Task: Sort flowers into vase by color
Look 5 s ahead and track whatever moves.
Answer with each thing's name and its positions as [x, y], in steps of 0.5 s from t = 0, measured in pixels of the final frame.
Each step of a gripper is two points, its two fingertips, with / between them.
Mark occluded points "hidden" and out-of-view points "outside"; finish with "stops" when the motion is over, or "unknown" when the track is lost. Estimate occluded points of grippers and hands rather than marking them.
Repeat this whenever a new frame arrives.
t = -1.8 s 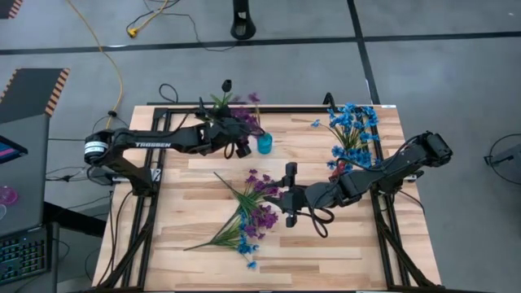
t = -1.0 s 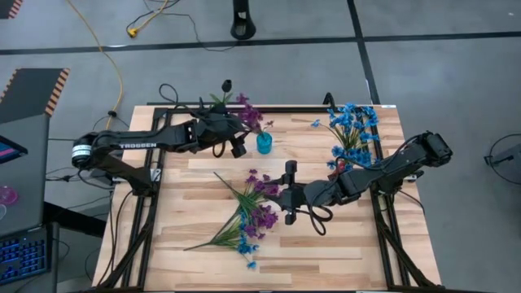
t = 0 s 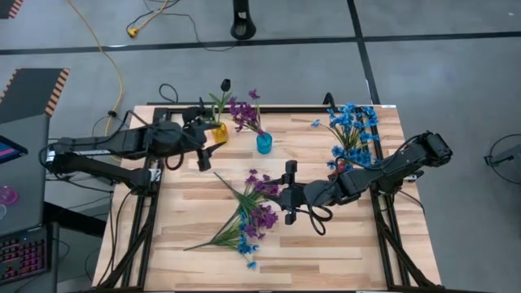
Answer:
purple flower bunch: [252, 209] [252, 209] [252, 209] [252, 209] [252, 208] [255, 200] [261, 187] [269, 166] [271, 148] [266, 134] [269, 130]
robot's left gripper: [221, 127]/[226, 142] [229, 163]/[229, 178] [242, 184]/[239, 197] [242, 195]/[238, 206] [242, 196]/[240, 202] [240, 198]/[240, 199] [244, 189]/[244, 189] [265, 174]/[265, 174] [264, 150]/[265, 150] [263, 133]/[263, 133] [266, 128]/[266, 128]
robot's right gripper: [264, 194]/[264, 183] [265, 197]/[265, 185] [265, 198]/[266, 186] [266, 198]/[266, 186] [267, 198]/[267, 186] [271, 196]/[271, 184] [287, 193]/[287, 180] [287, 195]/[287, 182] [284, 192]/[285, 180] [279, 188]/[281, 175] [278, 185]/[280, 173]

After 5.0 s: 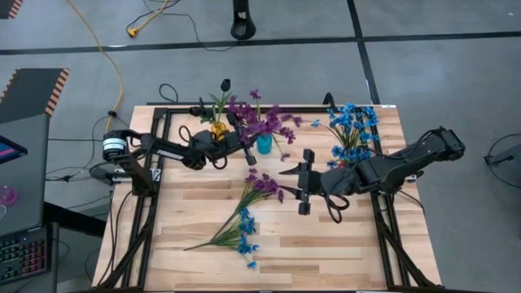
robot's left gripper: [266, 128]/[266, 128] [266, 127]/[266, 127] [266, 127]/[267, 127] [267, 129]/[267, 130] [266, 130]/[266, 130] [262, 123]/[266, 129] [264, 128]/[269, 139] [257, 130]/[264, 140] [253, 156]/[258, 167] [243, 187]/[247, 196] [238, 194]/[244, 202]

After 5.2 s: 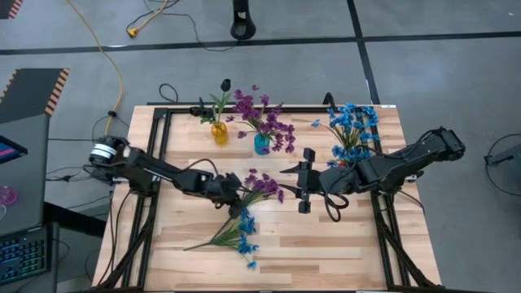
purple flower bunch: [252, 196] [251, 194] [250, 193] [250, 191] [250, 187] [247, 169] [237, 149] [240, 135] [258, 128] [261, 119] [260, 117]
robot's left gripper: [240, 197]/[245, 205] [244, 201]/[249, 209] [242, 195]/[247, 202] [243, 196]/[243, 196] [244, 193]/[244, 193] [240, 174]/[240, 174] [239, 154]/[239, 154] [243, 143]/[243, 144] [261, 129]/[262, 130] [260, 122]/[260, 122] [260, 121]/[261, 121]

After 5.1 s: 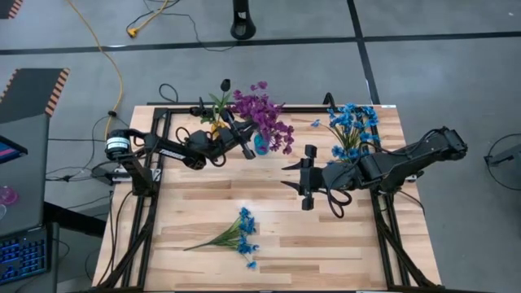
purple flower bunch: [260, 116] [261, 117] [265, 116] [267, 118] [260, 117] [249, 119] [241, 121] [236, 120] [233, 119] [234, 124] [236, 130]
teal glass vase: [261, 144] [261, 144] [262, 144] [262, 145] [263, 146] [259, 146] [254, 147] stops
robot's left gripper: [260, 120]/[260, 120] [262, 122]/[262, 122] [264, 122]/[265, 123] [267, 129]/[268, 130] [265, 127]/[270, 133] [267, 132]/[273, 143] [257, 133]/[263, 144] [257, 133]/[263, 144] [253, 129]/[259, 141] [258, 149]/[259, 162] [254, 160]/[253, 174]

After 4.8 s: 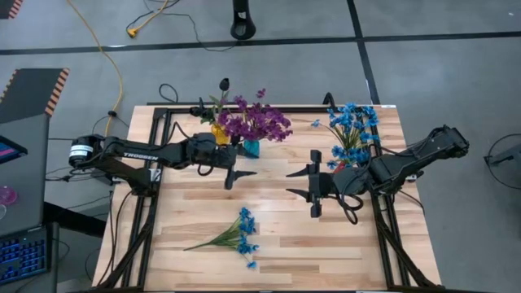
purple flower bunch: [237, 129] [234, 130] [230, 131] [228, 130] stops
robot's left gripper: [259, 159]/[257, 172] [247, 161]/[246, 174] [249, 163]/[247, 176] [251, 171]/[247, 183] [253, 172]/[247, 185] [250, 164]/[247, 178] [250, 161]/[247, 175] [249, 162]/[247, 175] [249, 162]/[246, 176] [249, 163]/[246, 176] [248, 168]/[244, 181]
robot's right gripper: [287, 189]/[287, 176] [287, 189]/[287, 176] [287, 189]/[287, 176] [287, 189]/[287, 176] [284, 183]/[285, 171] [274, 171]/[276, 159] [262, 171]/[265, 161] [263, 184]/[268, 175] [270, 180]/[276, 174] [262, 172]/[268, 167] [253, 176]/[259, 171]

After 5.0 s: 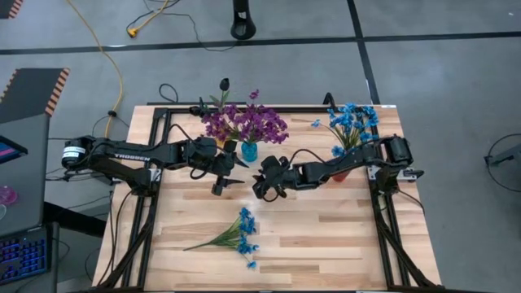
robot's right gripper: [253, 176]/[259, 171] [251, 177]/[258, 170] [247, 164]/[254, 156] [250, 153]/[258, 146] [249, 149]/[257, 142] [247, 150]/[255, 142] [247, 149]/[254, 141] [246, 148]/[253, 140] [247, 147]/[252, 142] [248, 147]/[252, 142] [245, 150]/[252, 142]

